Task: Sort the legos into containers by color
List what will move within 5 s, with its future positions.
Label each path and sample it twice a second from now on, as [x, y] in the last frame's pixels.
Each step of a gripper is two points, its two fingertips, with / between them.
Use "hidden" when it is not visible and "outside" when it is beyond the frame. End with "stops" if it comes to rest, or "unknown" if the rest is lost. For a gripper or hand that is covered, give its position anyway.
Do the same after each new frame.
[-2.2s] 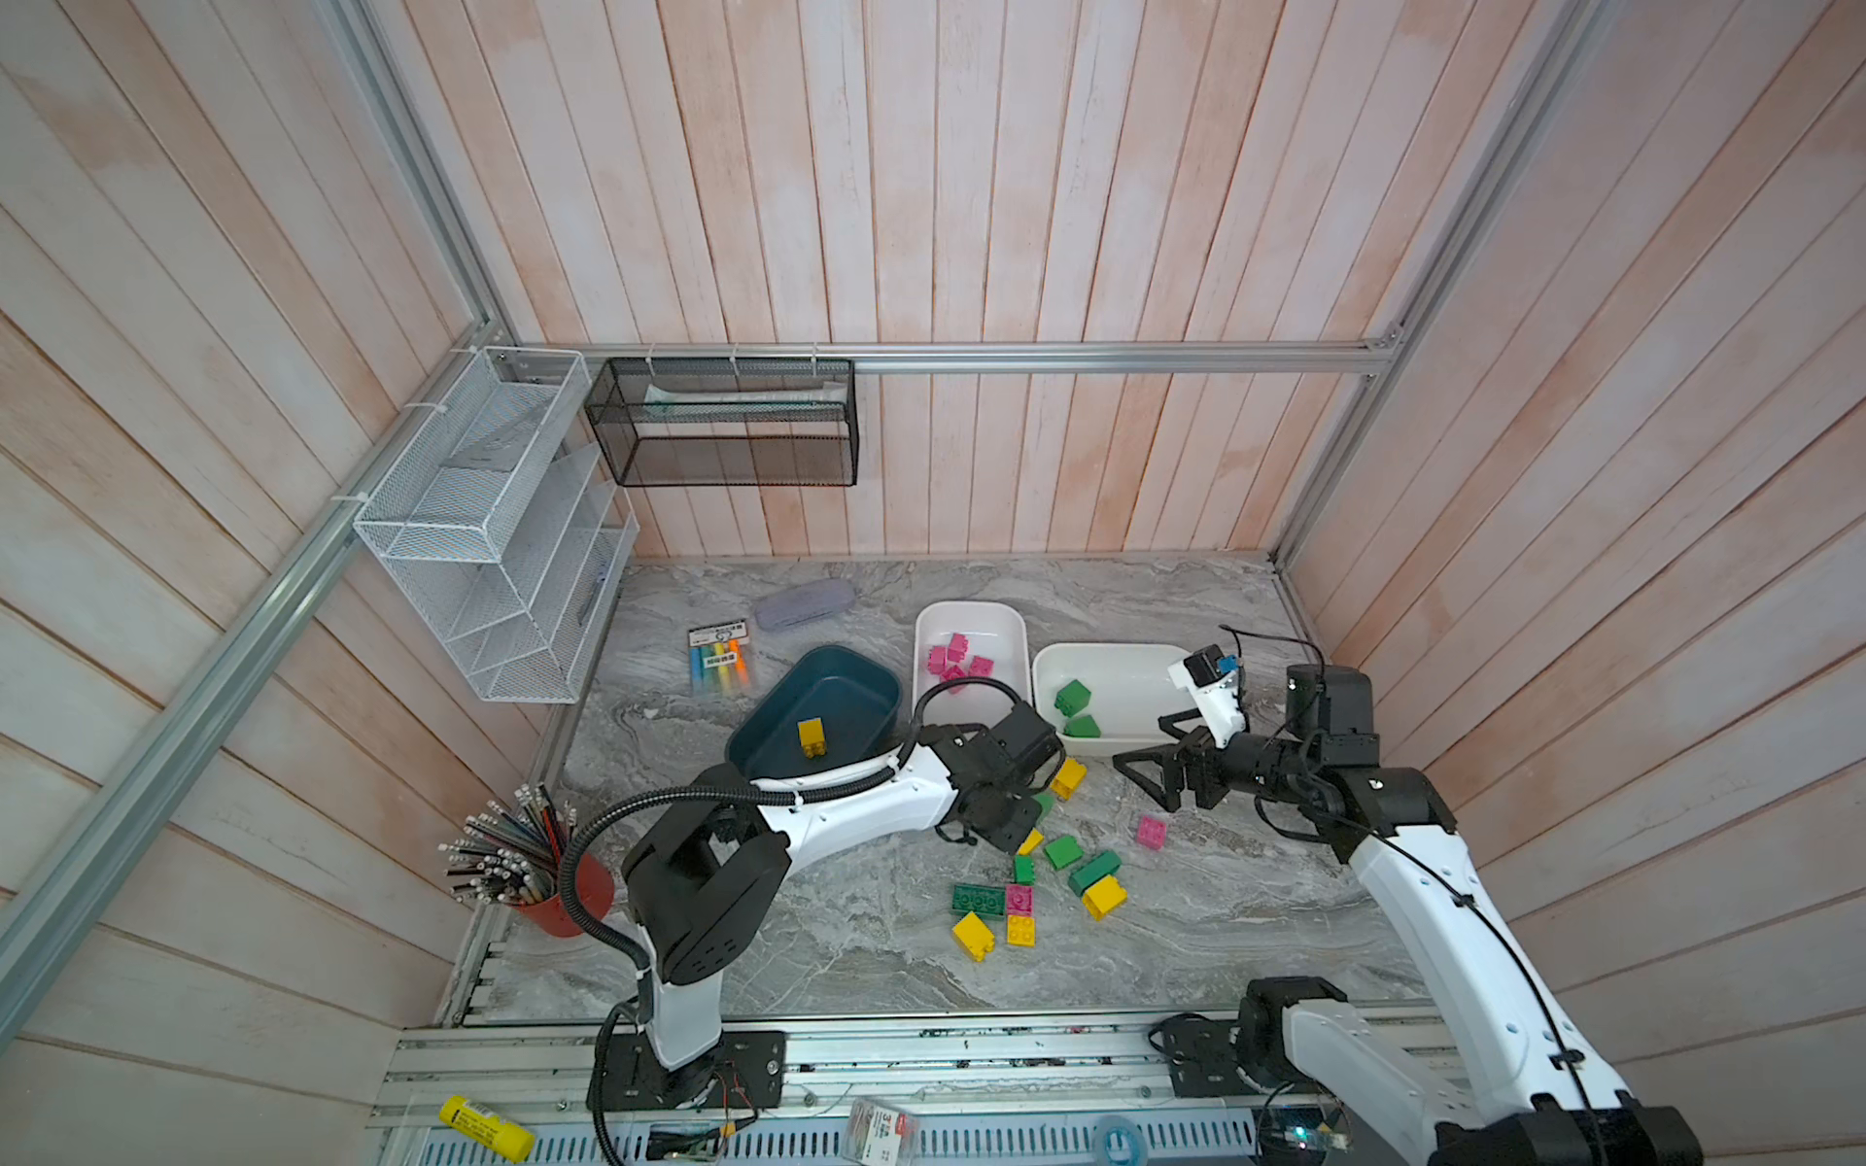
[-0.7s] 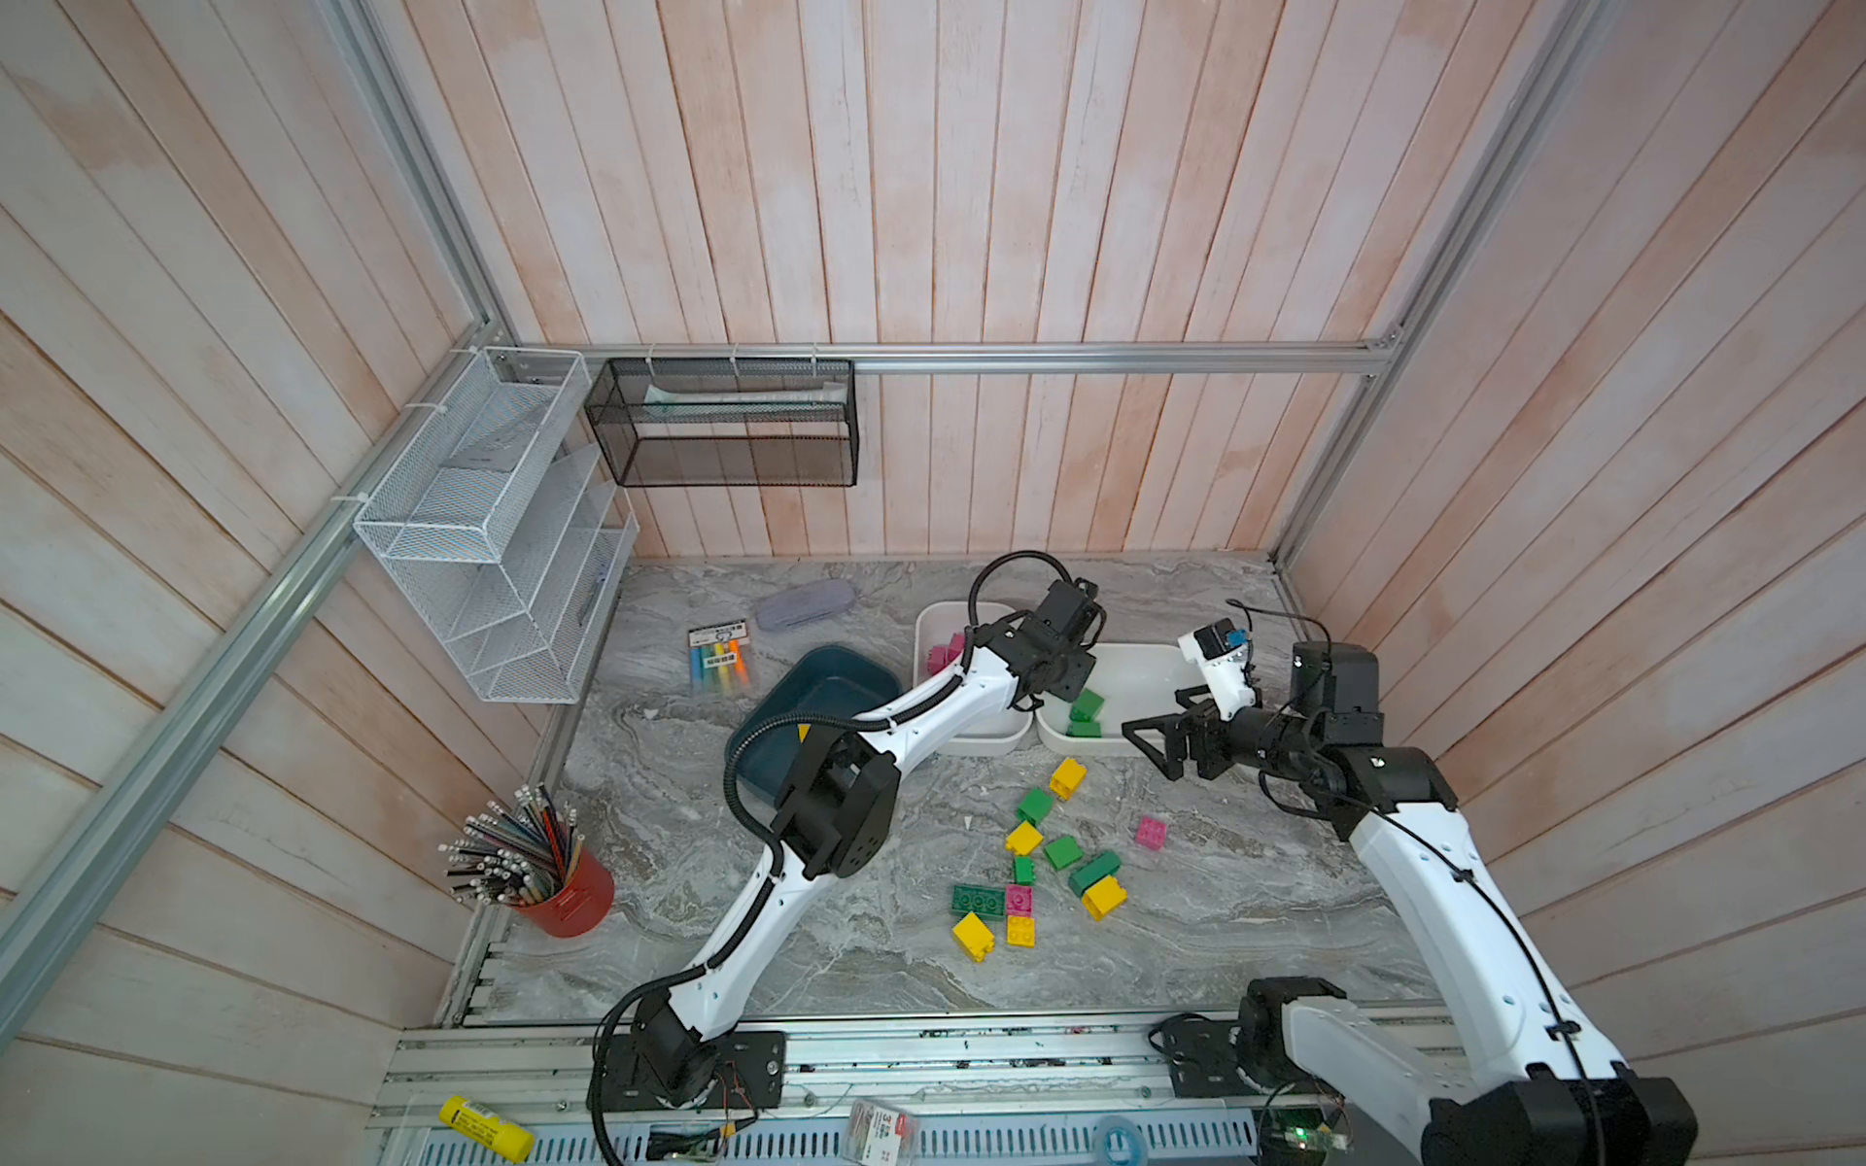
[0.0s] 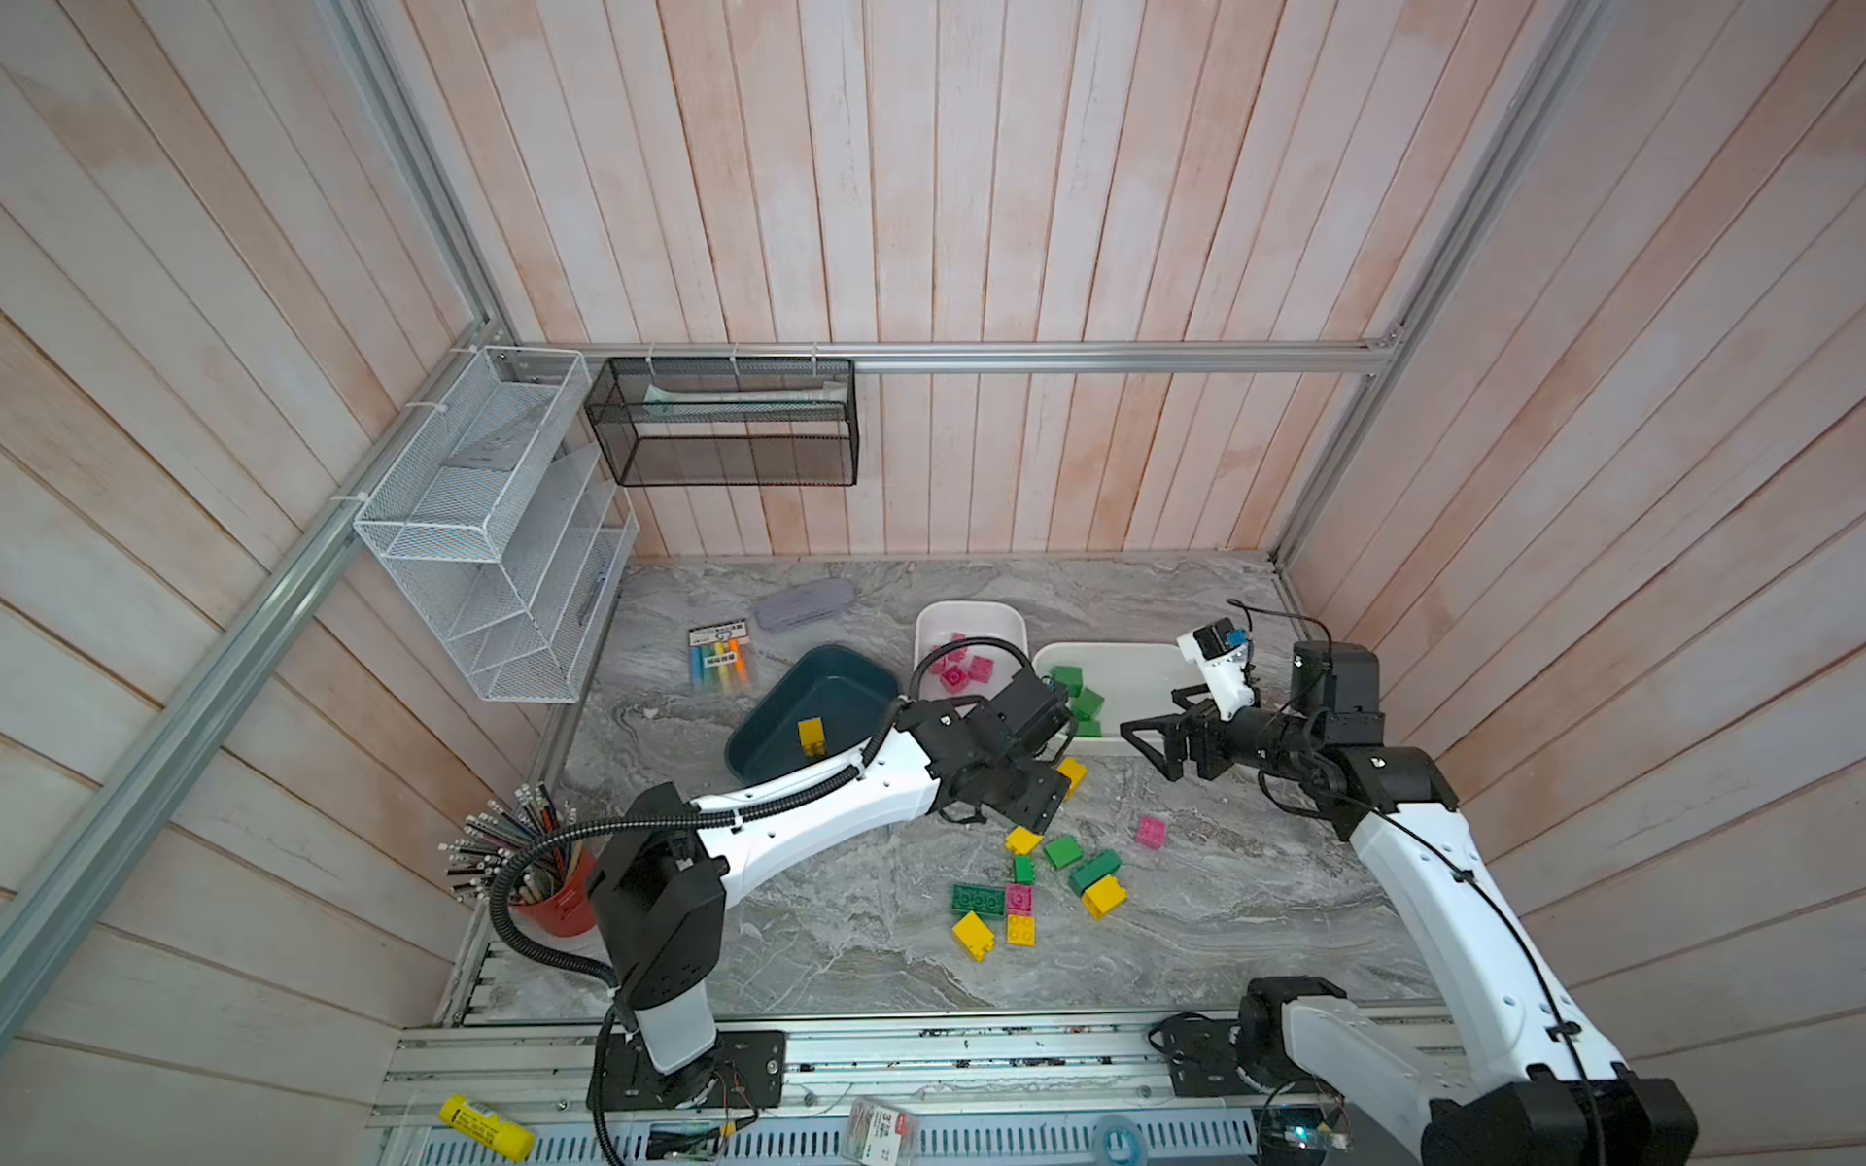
long dark green lego brick: [977, 901] [977, 901] hidden hidden hidden hidden hidden hidden hidden [1067, 723] [1067, 723]
robot's left gripper: [1004, 774]/[1054, 804] [964, 856]/[997, 904] [972, 875]/[993, 926] [973, 877]/[984, 907] [994, 834]/[1003, 856] [1070, 717]/[1082, 736] [1087, 697]/[1099, 715] [1078, 701]/[1093, 729] [1076, 667]/[1107, 708] [990, 800]/[1040, 824] [946, 886]/[1003, 876]

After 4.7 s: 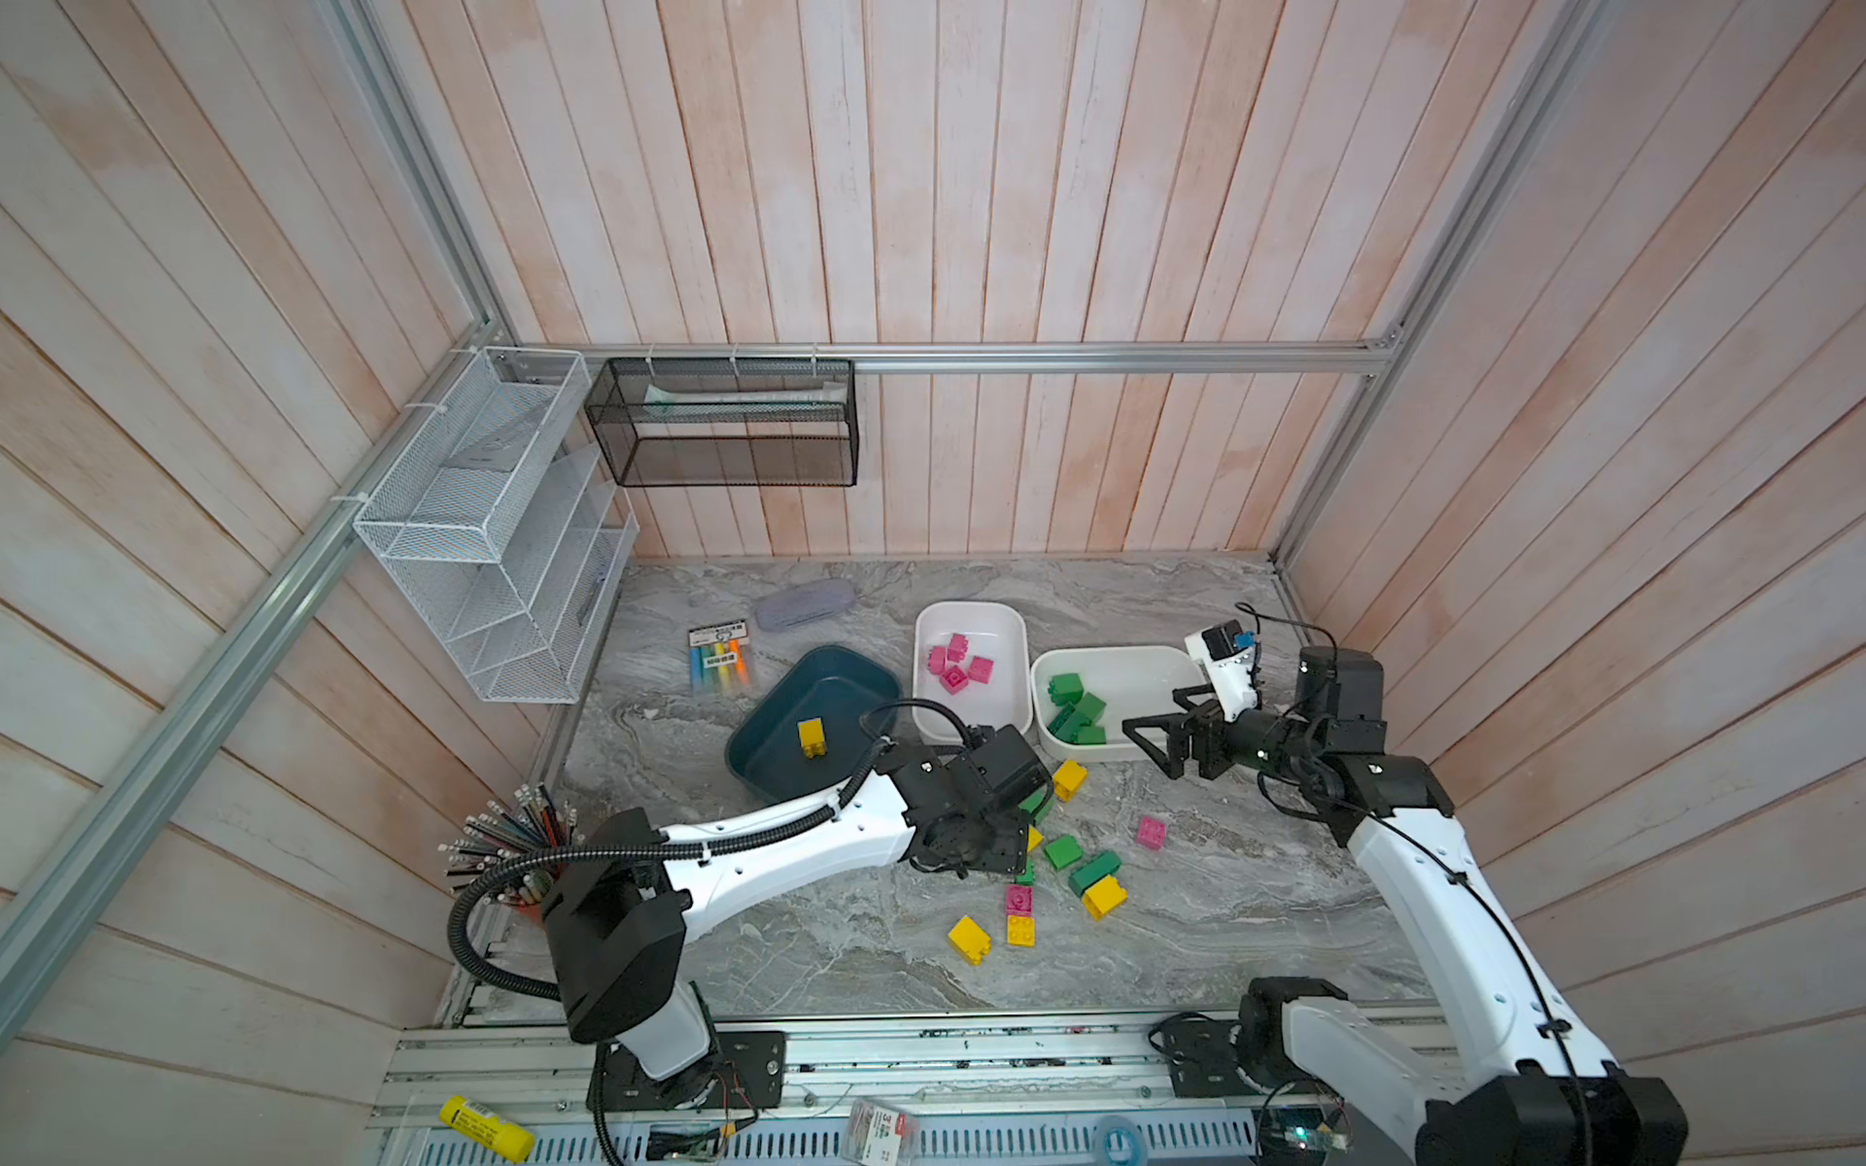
yellow lego brick: [968, 939] [968, 939] hidden hidden hidden hidden hidden [837, 714] hidden hidden hidden
robot's left gripper: [959, 844]/[1017, 850] [943, 918]/[997, 900] [943, 949]/[989, 924] [951, 953]/[976, 938] [938, 949]/[962, 937] [913, 831]/[939, 822] [826, 719]/[849, 715] [827, 687]/[873, 685] [901, 709]/[968, 715] [878, 791]/[947, 796] [843, 800]/[909, 799]
robot's right gripper: [1125, 724]/[1172, 698] [1097, 737]/[1139, 709] [1084, 757]/[1123, 730] [1069, 773]/[1105, 744] [1078, 805]/[1112, 765] [1066, 784]/[1095, 745] [1058, 755]/[1086, 718] [1059, 755]/[1091, 718] [1073, 755]/[1108, 718] [1056, 812]/[1086, 763] [1062, 843]/[1077, 781]

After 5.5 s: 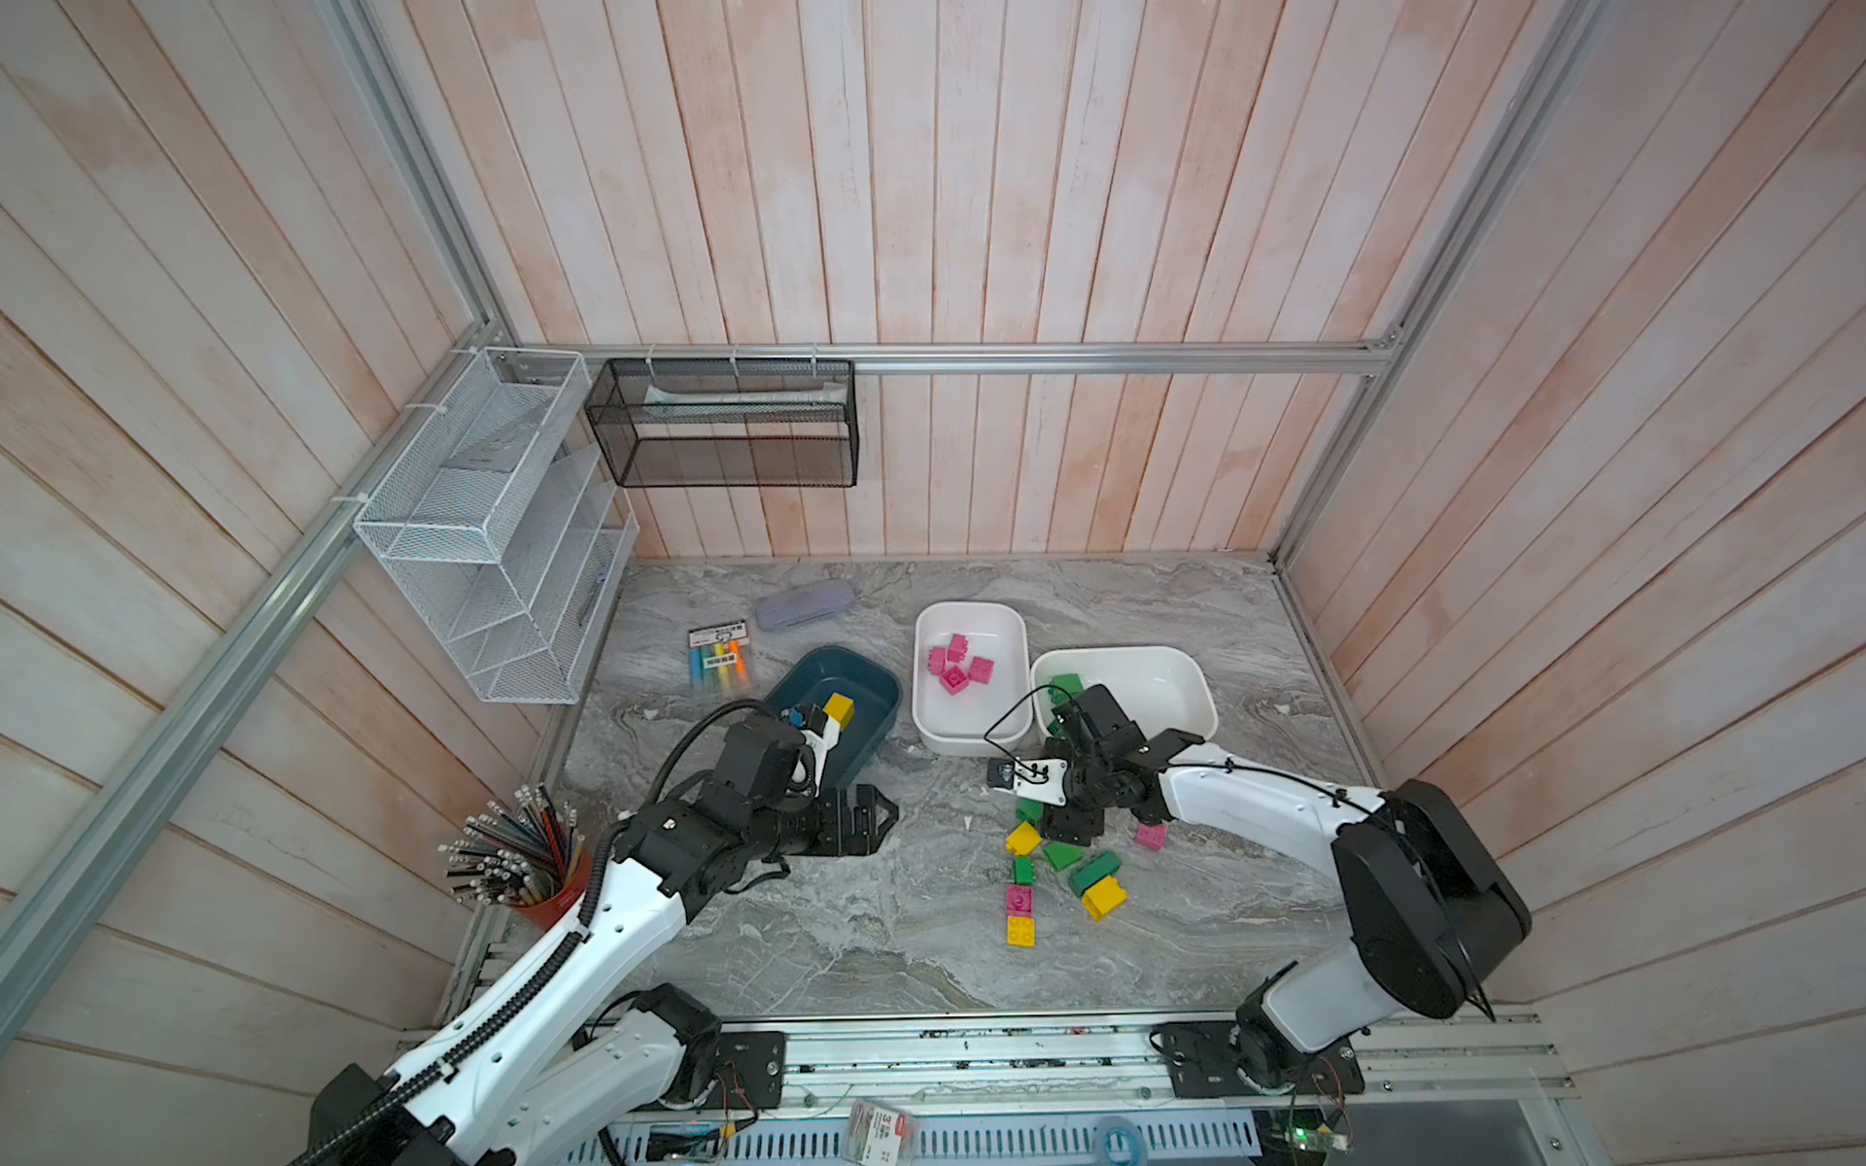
green square lego brick: [1032, 807] [1029, 805] [1029, 808] [1031, 800] [1035, 783] [1058, 750] [1131, 676] hidden hidden [1125, 688] [1125, 688]
robot's left gripper: [830, 814]/[896, 813] [826, 822]/[891, 822] [825, 823]/[891, 823] [828, 824]/[893, 824] [829, 825]/[893, 825] [846, 814]/[907, 813] [872, 773]/[930, 771] [869, 760]/[925, 756] [848, 750]/[903, 744] [843, 763]/[898, 759] [835, 789]/[889, 787]
robot's right gripper: [1038, 828]/[1041, 769] [1028, 819]/[1029, 773] [1030, 826]/[1030, 784] [1037, 830]/[1038, 798] [1026, 823]/[1027, 802] [1059, 759]/[1067, 739] [1119, 688]/[1135, 679] [1097, 686]/[1134, 672] [1031, 774]/[1078, 770] [1000, 842]/[1051, 851] [995, 842]/[1034, 853]

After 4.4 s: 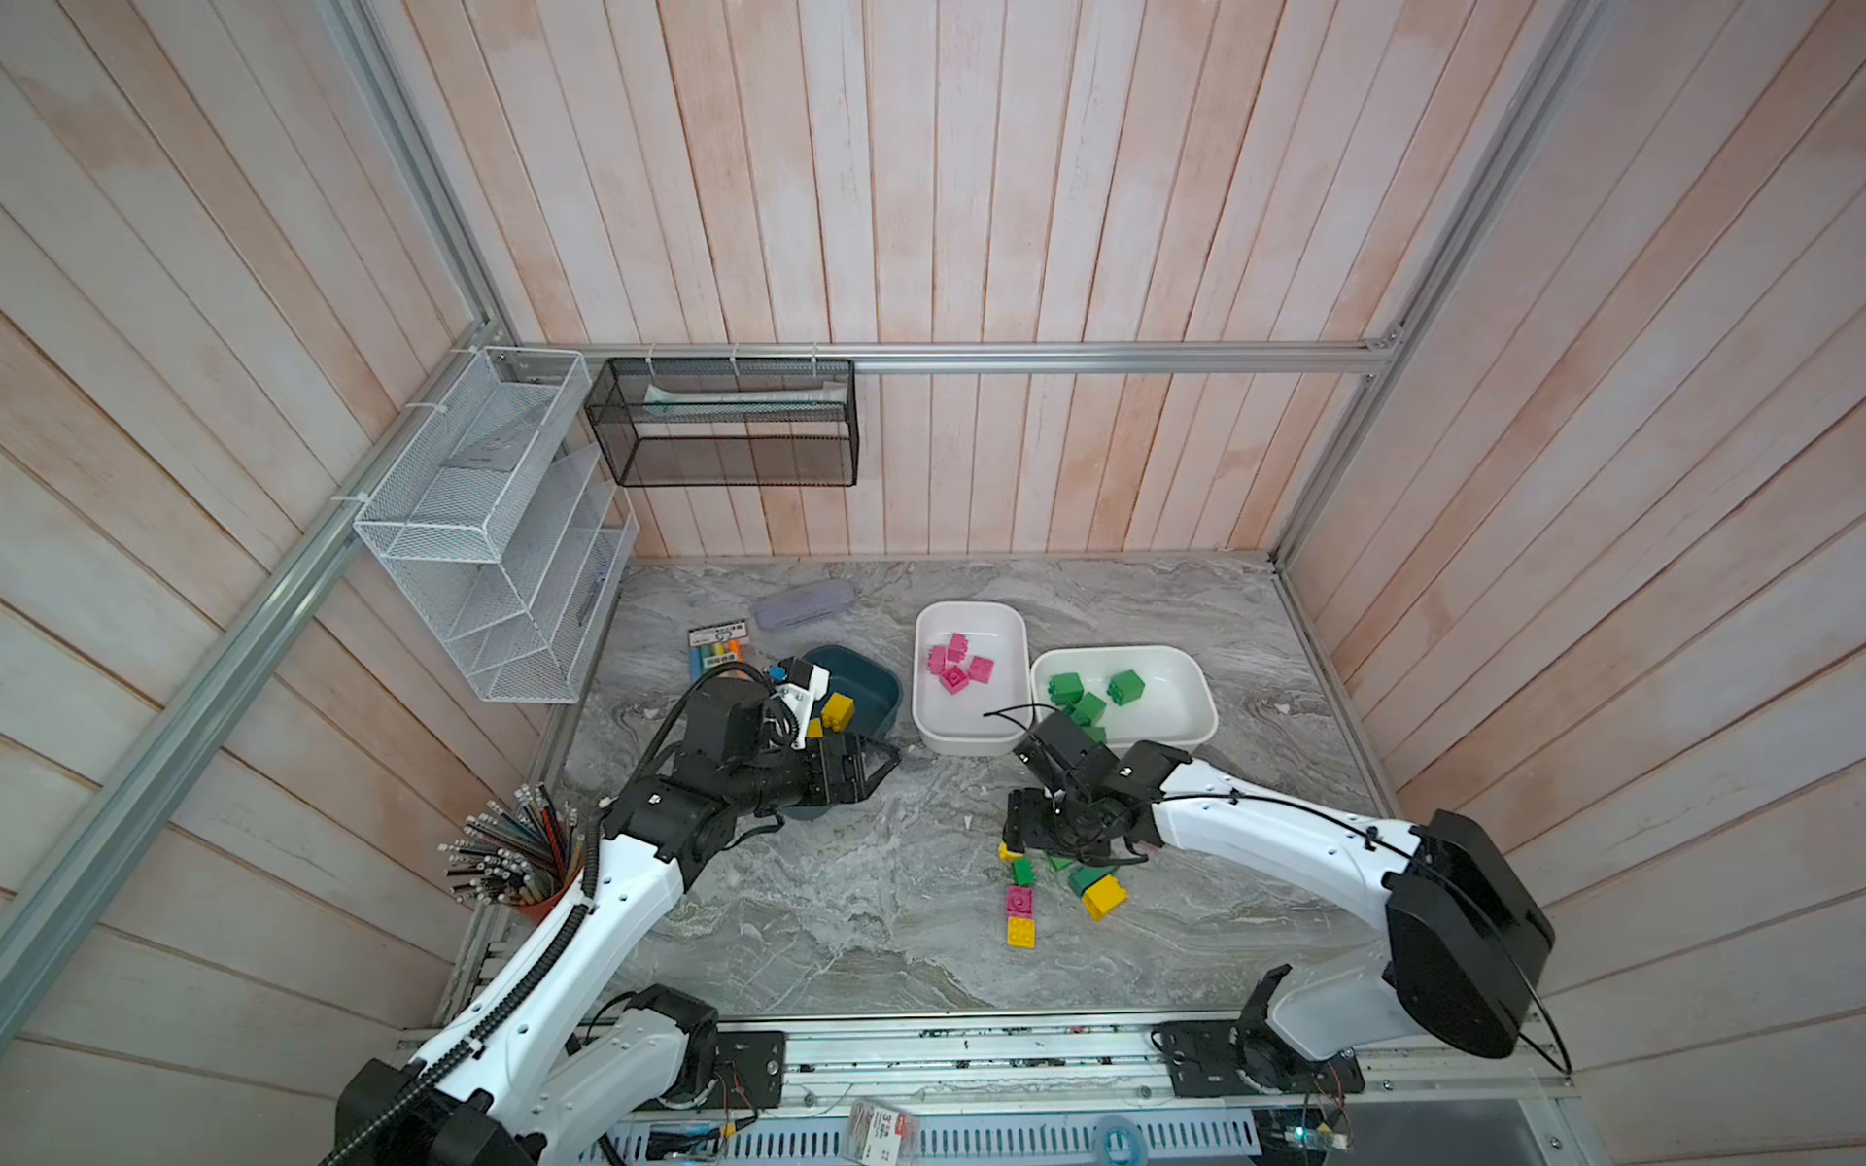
yellow lego brick: [1015, 842] hidden hidden hidden hidden hidden [869, 711] stops
robot's left gripper: [844, 761]/[898, 756] [836, 784]/[890, 782] [835, 793]/[888, 791] [825, 800]/[881, 798] [790, 798]/[854, 790] [767, 805]/[835, 791] [765, 807]/[833, 792] [773, 802]/[839, 788] [787, 799]/[850, 784] stops
robot's right gripper: [1006, 835]/[1059, 842] [995, 842]/[1038, 854] [997, 840]/[1026, 849] [1001, 842]/[1023, 847] [918, 752]/[939, 750] [824, 704]/[843, 700] [840, 693]/[869, 686] [910, 688]/[954, 679] [1028, 758]/[1080, 771] [1039, 756]/[1084, 784] [1047, 770]/[1086, 796]

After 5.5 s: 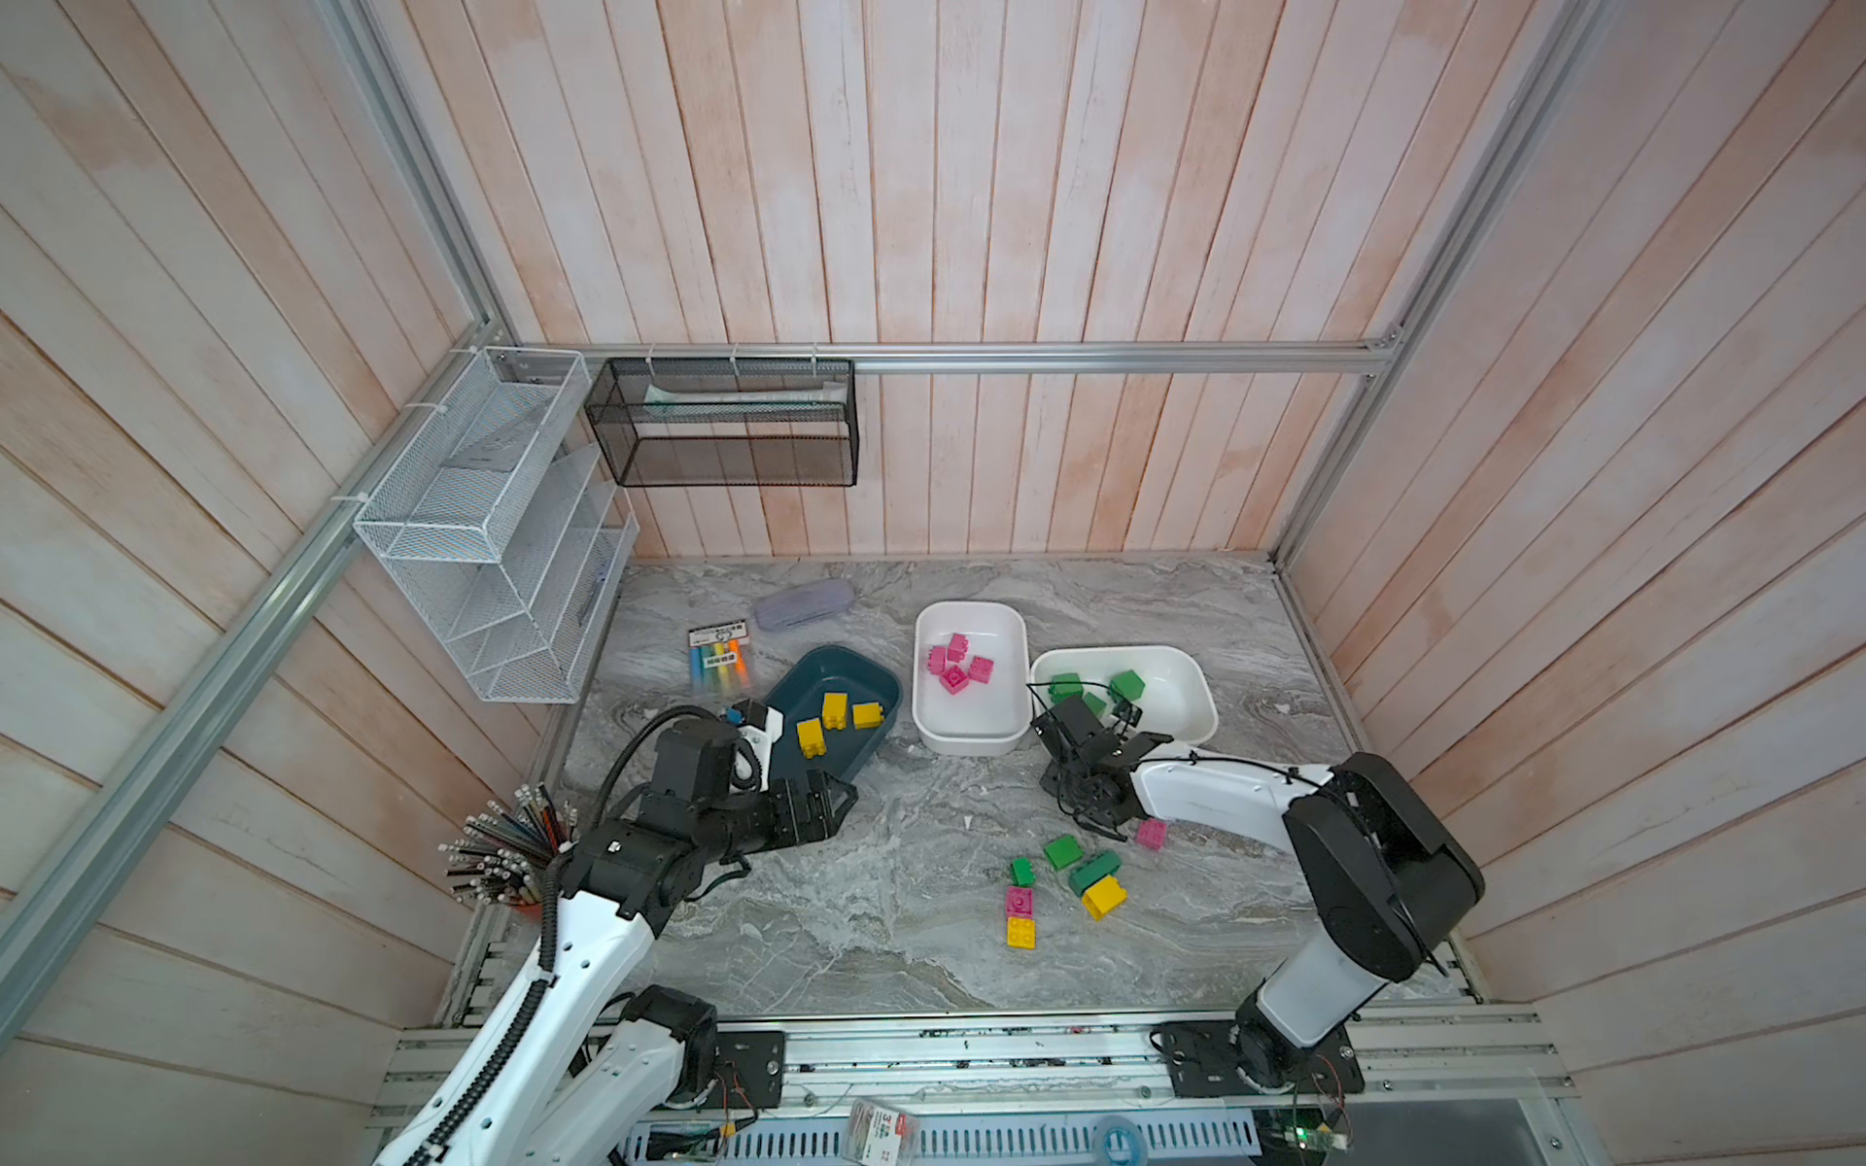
yellow lego brick: hidden hidden [994, 720] hidden [843, 746] stops
robot's left gripper: [792, 807]/[855, 794] [793, 806]/[856, 793] [781, 781]/[847, 767] [761, 788]/[828, 768] [760, 792]/[827, 771] [774, 791]/[838, 771] [785, 789]/[846, 769] [785, 792]/[845, 772] [784, 798]/[844, 777] [798, 788]/[854, 765] [820, 765]/[868, 738]
robot's right gripper: [1062, 776]/[1089, 793] [1079, 770]/[1099, 781] [951, 706]/[972, 706] [830, 720]/[848, 715] [819, 720]/[851, 710] [919, 708]/[965, 697] [1009, 855]/[1055, 840] [1006, 872]/[1035, 860] [1018, 871]/[1033, 865] [1056, 733]/[1072, 731] [1131, 708]/[1147, 709]

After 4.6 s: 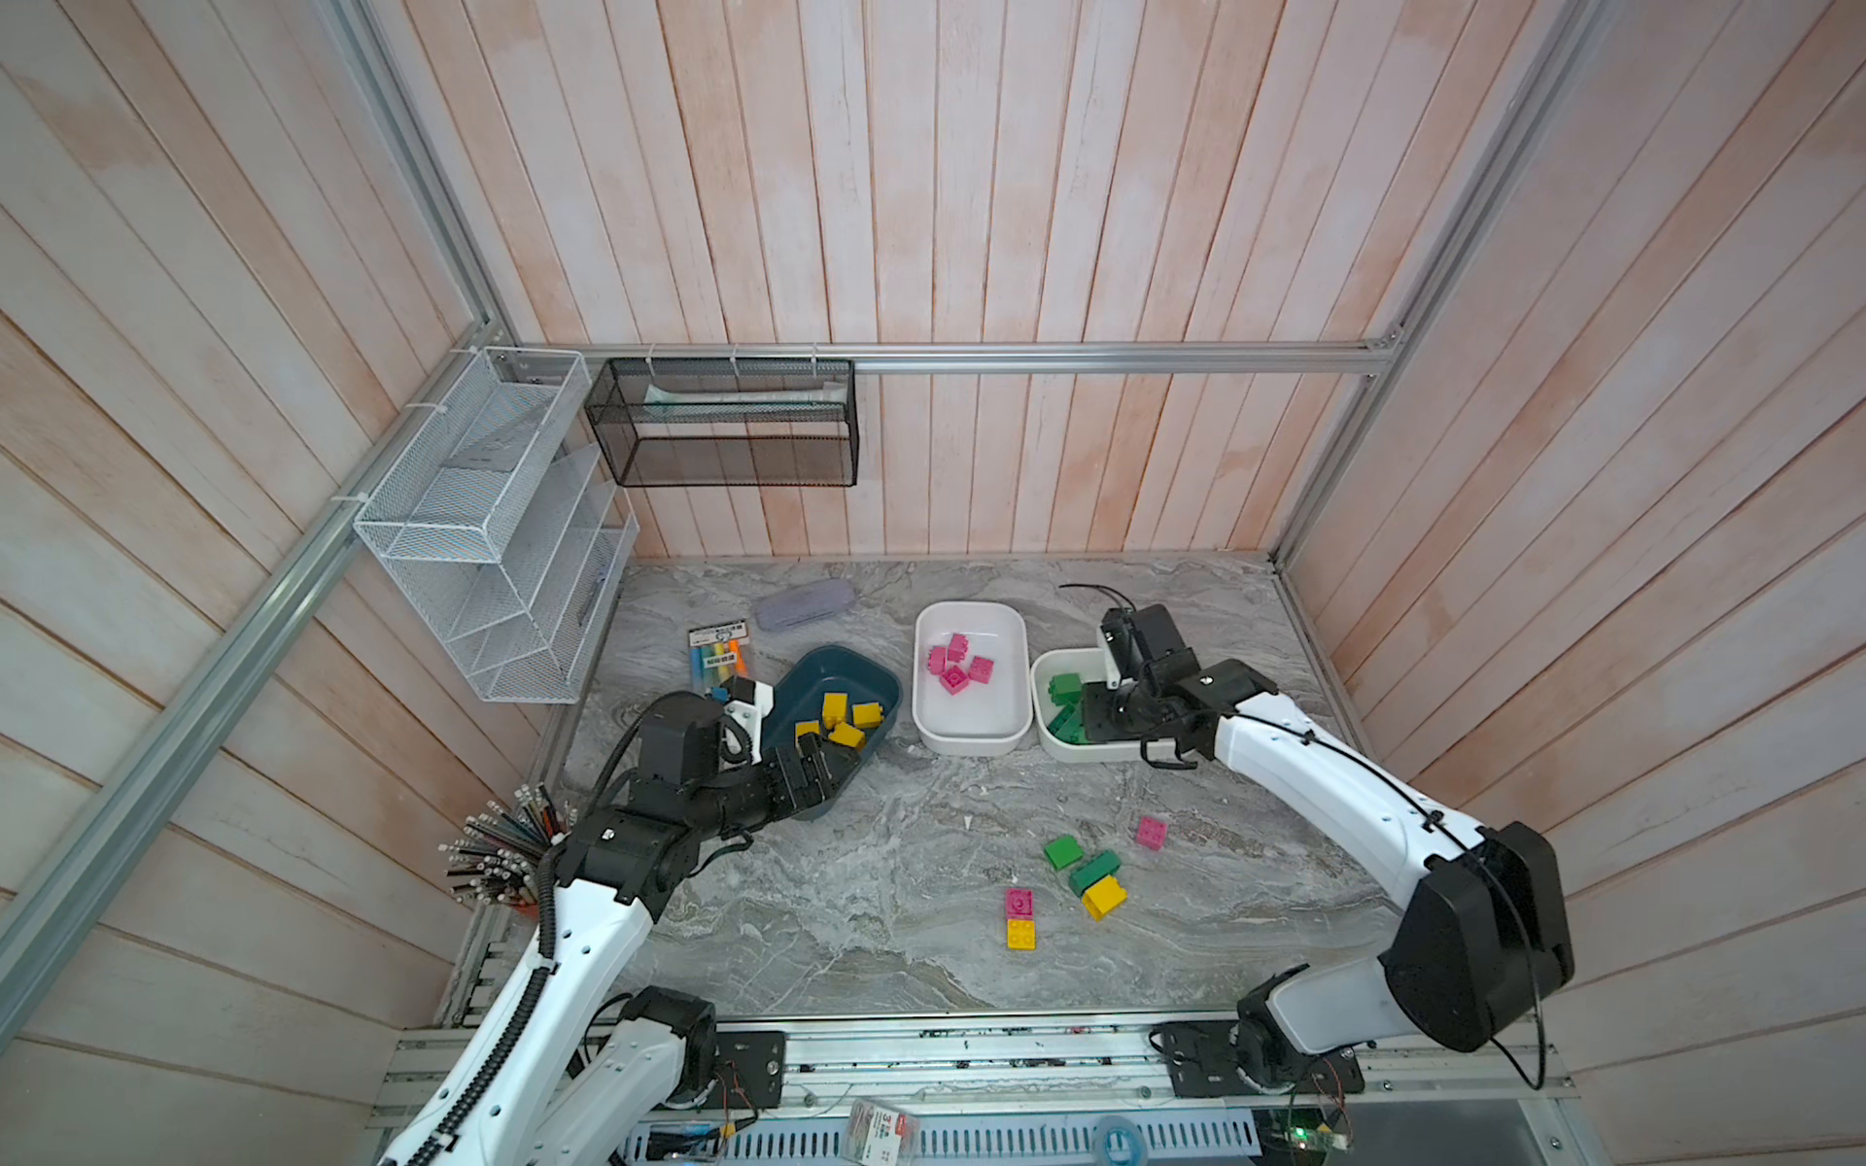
robot's left gripper: [804, 781]/[857, 756] [821, 761]/[869, 735] [827, 757]/[873, 731] [824, 760]/[874, 739] [820, 764]/[872, 747] [817, 775]/[870, 758] [815, 783]/[869, 767] [813, 801]/[866, 784] [814, 798]/[866, 779] [830, 763]/[877, 742] [835, 752]/[881, 730]
robot's right gripper: [1088, 713]/[1104, 713] [1128, 715]/[1143, 716] [1087, 706]/[1131, 706] [1043, 805]/[1089, 817] [1042, 818]/[1083, 850] [1043, 838]/[1080, 869] [1044, 839]/[1071, 861] [1042, 844]/[1070, 861] [1049, 838]/[1070, 848] [1133, 706]/[1154, 717] [1138, 712]/[1164, 721]

